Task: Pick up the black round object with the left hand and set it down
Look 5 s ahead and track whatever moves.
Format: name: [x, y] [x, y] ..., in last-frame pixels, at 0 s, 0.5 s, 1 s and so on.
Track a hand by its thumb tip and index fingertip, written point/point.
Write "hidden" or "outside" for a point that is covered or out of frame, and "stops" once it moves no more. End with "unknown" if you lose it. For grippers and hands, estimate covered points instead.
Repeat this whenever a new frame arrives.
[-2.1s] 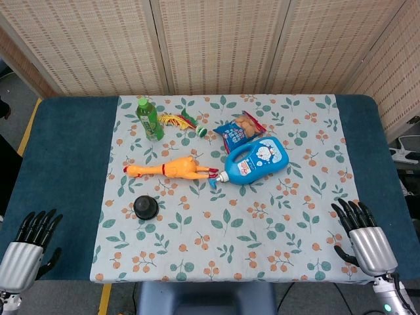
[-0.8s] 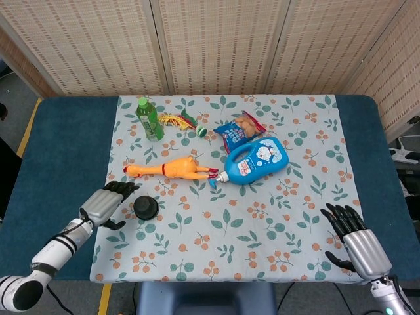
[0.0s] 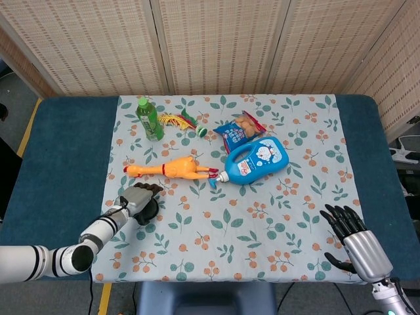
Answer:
black dice cup cover: [145, 207] [145, 207] [145, 207] [142, 206] [134, 196] [123, 185] [125, 206] [144, 220] [135, 202] [142, 201] [140, 212]
black dice cup base with dice: [146, 208] [146, 208] [146, 208] [143, 207] [135, 198] [125, 186] [127, 206] [146, 221] [136, 204] [144, 202] [141, 213]
left hand: [146, 223]/[163, 189] [145, 223]/[160, 192] [142, 223]/[157, 196] [138, 221]/[153, 195] [130, 213]/[144, 184] [119, 204]/[133, 170] [120, 222]/[136, 192] [140, 236]/[156, 206] [131, 218]/[145, 190] [138, 216]/[153, 188] [135, 226]/[151, 200]

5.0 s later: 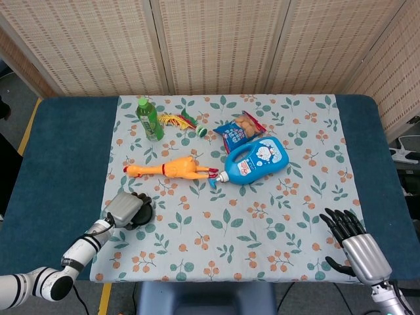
black dice cup cover: [140, 212] [142, 212] [143, 210] [144, 209] [143, 209] [143, 209] [145, 205] [136, 201] [109, 198] [108, 203] [107, 204]
left hand: [135, 226]/[151, 200] [136, 228]/[156, 196] [137, 224]/[156, 193] [135, 222]/[152, 194] [133, 220]/[149, 194] [134, 219]/[148, 195] [136, 215]/[150, 193] [127, 212]/[140, 189] [100, 210]/[114, 184] [98, 218]/[115, 182] [69, 231]/[72, 194]

